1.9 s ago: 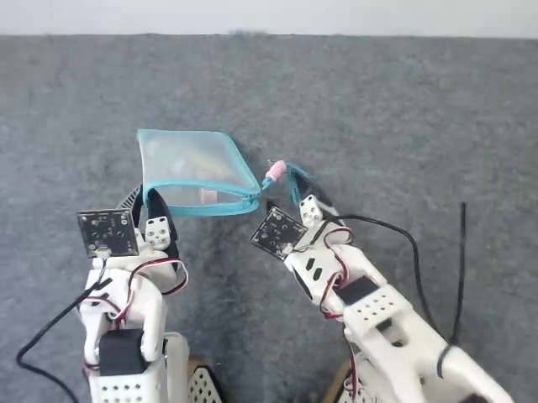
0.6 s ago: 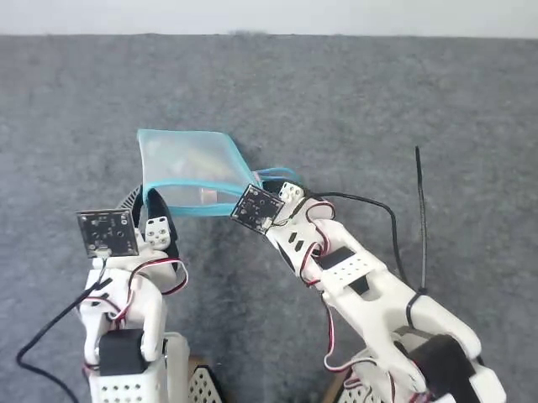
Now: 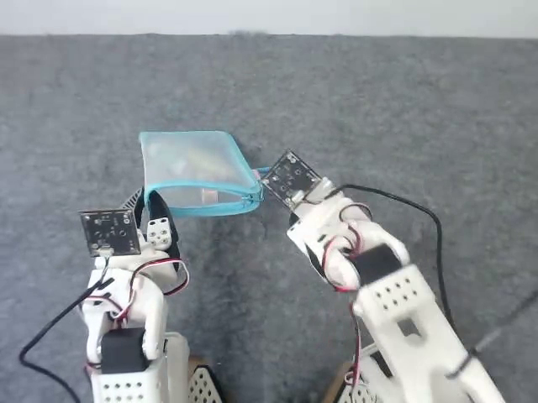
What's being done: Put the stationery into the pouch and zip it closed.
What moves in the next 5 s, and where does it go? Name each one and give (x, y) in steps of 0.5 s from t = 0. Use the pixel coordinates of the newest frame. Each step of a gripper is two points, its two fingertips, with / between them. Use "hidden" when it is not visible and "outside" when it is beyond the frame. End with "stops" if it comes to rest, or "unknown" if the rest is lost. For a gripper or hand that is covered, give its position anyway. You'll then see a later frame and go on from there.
right gripper: (270, 186)/(278, 179) (261, 188)/(280, 174) (248, 184)/(281, 159) (259, 183)/(291, 160) (284, 203)/(311, 184) (307, 230)/(338, 209) (310, 241)/(347, 217) (313, 236)/(357, 209) (311, 231)/(357, 203) (296, 222)/(341, 196) (274, 211)/(320, 181)

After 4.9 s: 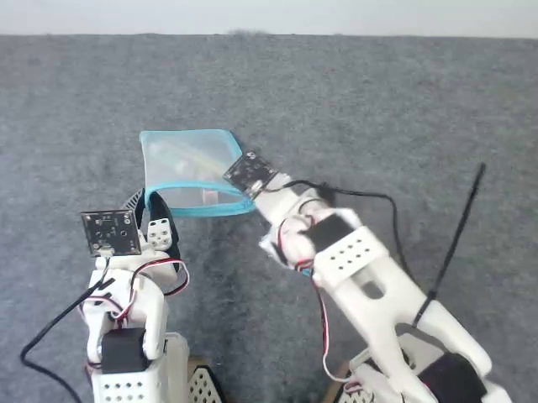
blue-trimmed mesh zipper pouch: (198, 173) (198, 173) (198, 173) (198, 173) (199, 173) (221, 179) (242, 186) (244, 189) (246, 193) stops
left gripper: (144, 188)/(154, 191) (144, 188)/(154, 191) (144, 188)/(154, 191) (144, 189)/(154, 192) (145, 189)/(155, 192) (160, 189)/(169, 195) (175, 190)/(182, 197) stops
right gripper: (277, 212)/(324, 182) (259, 204)/(303, 175) (264, 201)/(290, 186) (266, 199)/(284, 188) (268, 196)/(277, 190) (266, 220)/(275, 213) (264, 244)/(272, 237) (267, 255)/(277, 239) (269, 266)/(281, 241) (283, 267)/(298, 233) (296, 242)/(331, 204)

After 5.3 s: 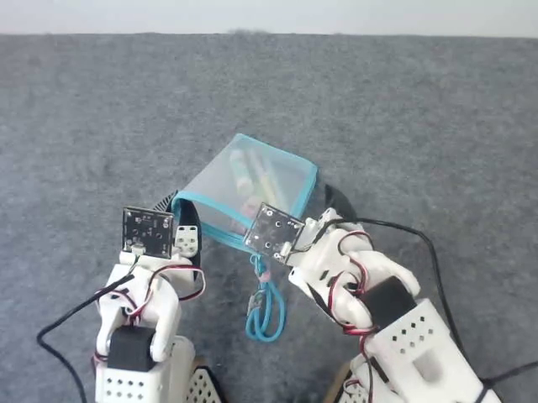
blue-trimmed mesh zipper pouch: (247, 195) (247, 195) (246, 195) (245, 192) (244, 189) (252, 172) (260, 154) (266, 149) (256, 160) (253, 169) (253, 175)
left gripper: (178, 190)/(184, 199) (178, 190)/(184, 199) (178, 190)/(184, 199) (178, 190)/(184, 199) (179, 190)/(184, 199) (192, 197)/(205, 205) (204, 204)/(226, 210) (221, 204)/(247, 216) (243, 214)/(275, 235) (245, 216)/(267, 231) (245, 216)/(252, 225)
right gripper: (284, 227)/(327, 184) (273, 238)/(303, 204) (262, 250)/(280, 225) (255, 245)/(271, 211) (258, 231)/(270, 210) (270, 208)/(281, 193) (282, 184)/(291, 175) (293, 176)/(301, 170) (285, 186)/(293, 180) (278, 197)/(287, 192) (277, 207)/(285, 201)

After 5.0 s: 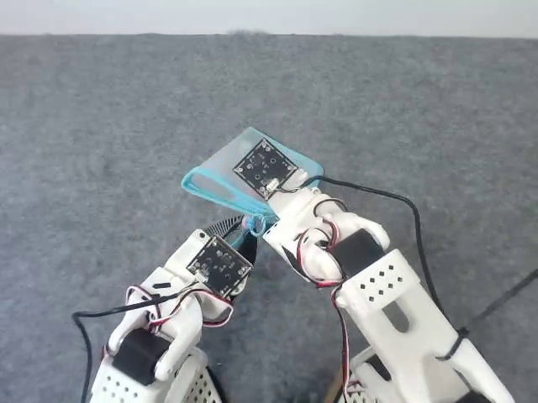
blue-trimmed mesh zipper pouch: (253, 175) (257, 175) (259, 175) (265, 172) (274, 170) (282, 169) (294, 167) (316, 165) (317, 169) (321, 173) (324, 177)
left gripper: (245, 216)/(252, 225) (229, 210)/(238, 219) (194, 199)/(203, 207) (158, 188)/(169, 194) (163, 186)/(174, 192) (167, 184)/(178, 190) (175, 185)/(191, 191) (178, 186)/(218, 190) (179, 186)/(215, 190) (181, 189)/(218, 193) (185, 204)/(221, 208)
right gripper: (277, 207)/(285, 201) (283, 211)/(292, 205) (286, 212)/(294, 207) (294, 211)/(303, 205) (307, 204)/(316, 199) (318, 199)/(326, 194) (332, 197)/(341, 192) (353, 195)/(368, 191) (356, 204)/(390, 197) (358, 217)/(395, 211) (364, 235)/(400, 230)

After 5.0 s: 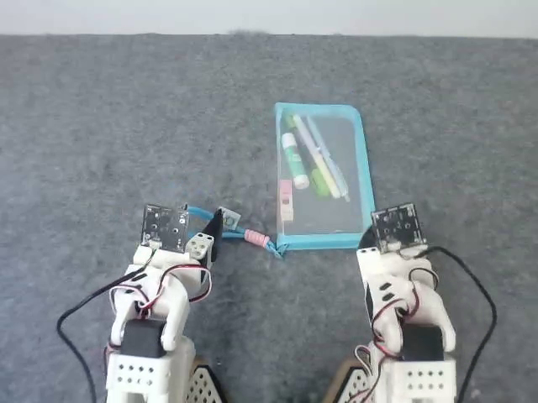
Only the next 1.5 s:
left gripper: (185, 204)/(221, 208) (184, 219)/(221, 224) (184, 233)/(222, 241) (183, 248)/(222, 257)
right gripper: (364, 235)/(400, 230) (376, 248)/(410, 244) (388, 260)/(419, 259) (399, 273)/(429, 273)

